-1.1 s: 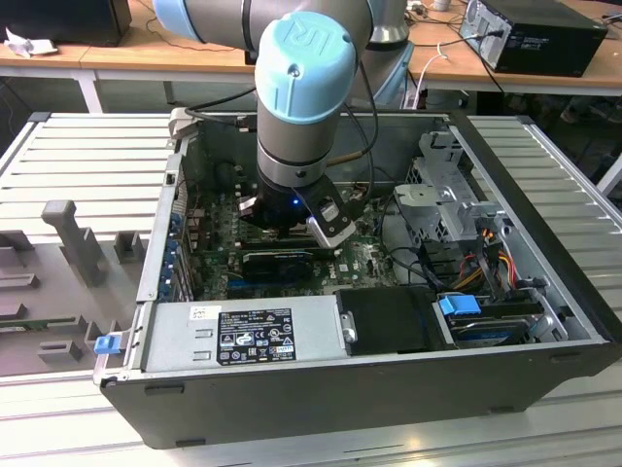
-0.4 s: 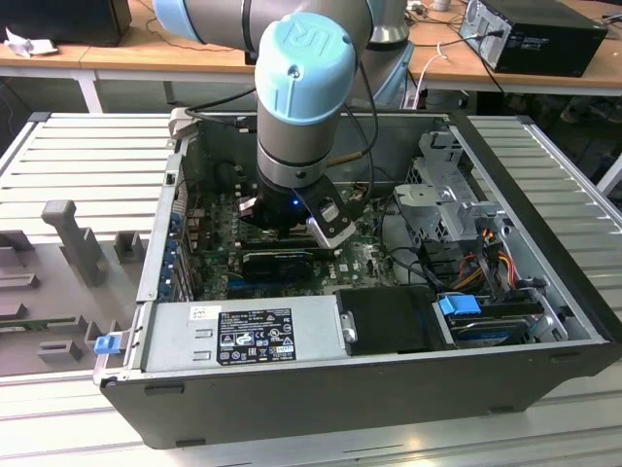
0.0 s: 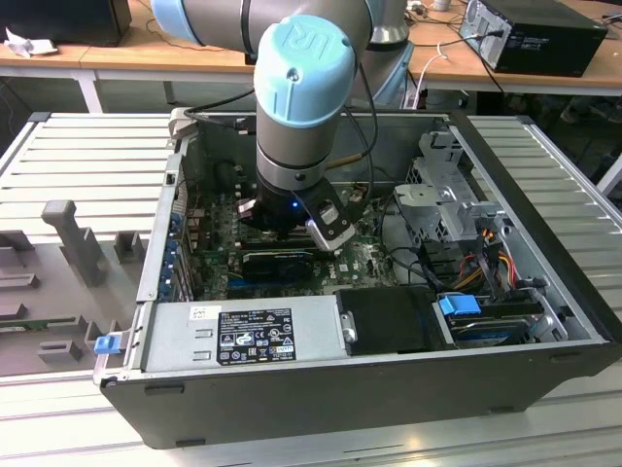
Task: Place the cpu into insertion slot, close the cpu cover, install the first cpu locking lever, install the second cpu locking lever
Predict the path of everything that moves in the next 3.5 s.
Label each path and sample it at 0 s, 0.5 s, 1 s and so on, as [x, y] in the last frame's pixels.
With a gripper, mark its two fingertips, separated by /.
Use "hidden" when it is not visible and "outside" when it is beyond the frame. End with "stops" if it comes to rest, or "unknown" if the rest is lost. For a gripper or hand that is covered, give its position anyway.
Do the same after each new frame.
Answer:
gripper: [283, 236]/[282, 236] [279, 238]/[279, 238] [272, 238]/[272, 238] [266, 239]/[266, 239] [266, 239]/[266, 239] [266, 238]/[265, 238] [265, 237]/[265, 237] [265, 233]/[265, 233]

